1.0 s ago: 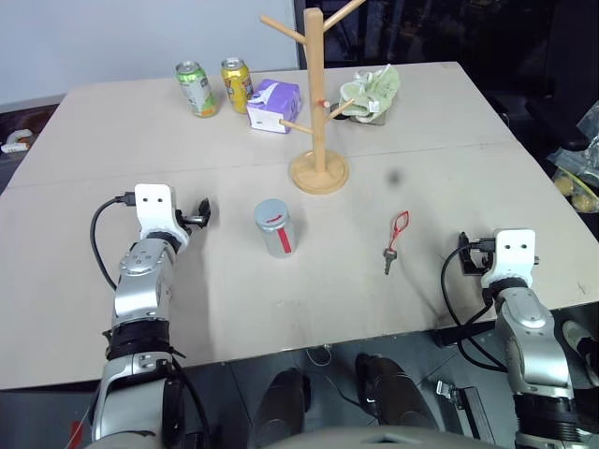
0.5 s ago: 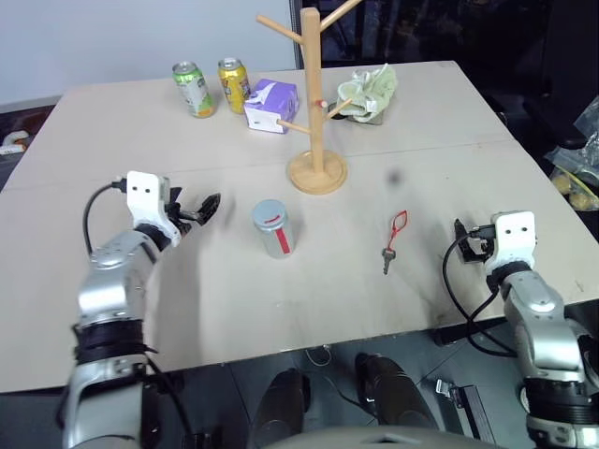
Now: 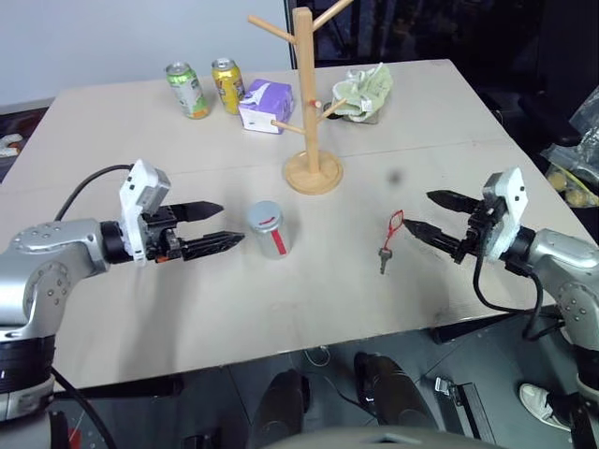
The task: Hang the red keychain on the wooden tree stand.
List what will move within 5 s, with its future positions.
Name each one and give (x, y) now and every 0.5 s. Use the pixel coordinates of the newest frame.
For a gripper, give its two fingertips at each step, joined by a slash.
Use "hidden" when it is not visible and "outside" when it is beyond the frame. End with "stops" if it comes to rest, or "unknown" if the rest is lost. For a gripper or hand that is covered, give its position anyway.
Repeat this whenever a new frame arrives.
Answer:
clear jar with grey lid and red stripe: (270, 230) (271, 231) (241, 199) (210, 167) (134, 163) (91, 184) (81, 190) (95, 187) (64, 195) stops
red keychain with key: (389, 240) (389, 240) (389, 240) (389, 240) (391, 241) (395, 242) (396, 242) (402, 244) (389, 240) stops
left gripper: (245, 236)/(224, 208) (284, 253)/(264, 222) (252, 213)/(231, 190) (220, 173)/(198, 158) (149, 158)/(117, 154) (111, 172)/(74, 171) (75, 164)/(28, 168) (168, 109)/(112, 92) (311, 230)/(296, 191) (314, 242)/(304, 200) (315, 240)/(303, 199)
right gripper: (402, 221)/(426, 194) (374, 250)/(388, 211) (360, 242)/(374, 199) (345, 234)/(360, 186) (325, 228)/(342, 176) (324, 226)/(342, 177) (324, 223)/(342, 176) (363, 210)/(394, 185) (400, 221)/(440, 216) (371, 230)/(411, 227) (373, 235)/(406, 232)

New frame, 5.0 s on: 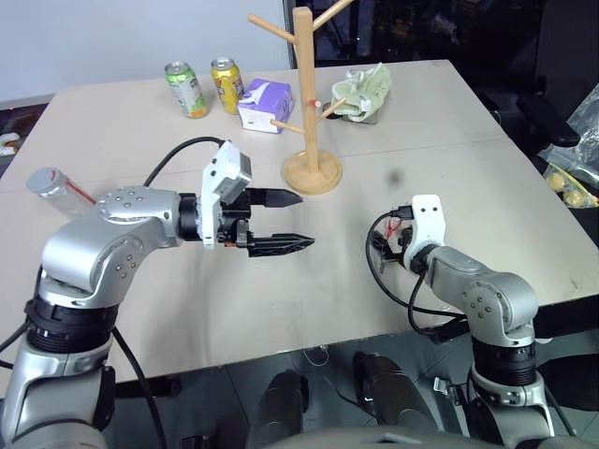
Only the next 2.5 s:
red keychain with key: (389, 240) (374, 238) (370, 197) (359, 162) (340, 141) (326, 128)
left gripper: (315, 240)/(303, 199) (317, 236)/(304, 193) (304, 201)/(286, 163) (289, 168)/(268, 138) (281, 143)/(257, 119) (274, 123)/(248, 104)
right gripper: (373, 235)/(406, 232) (373, 239)/(378, 236) (373, 210)/(377, 207) (365, 179)/(368, 175) (347, 155)/(350, 151) (332, 137)/(336, 132)

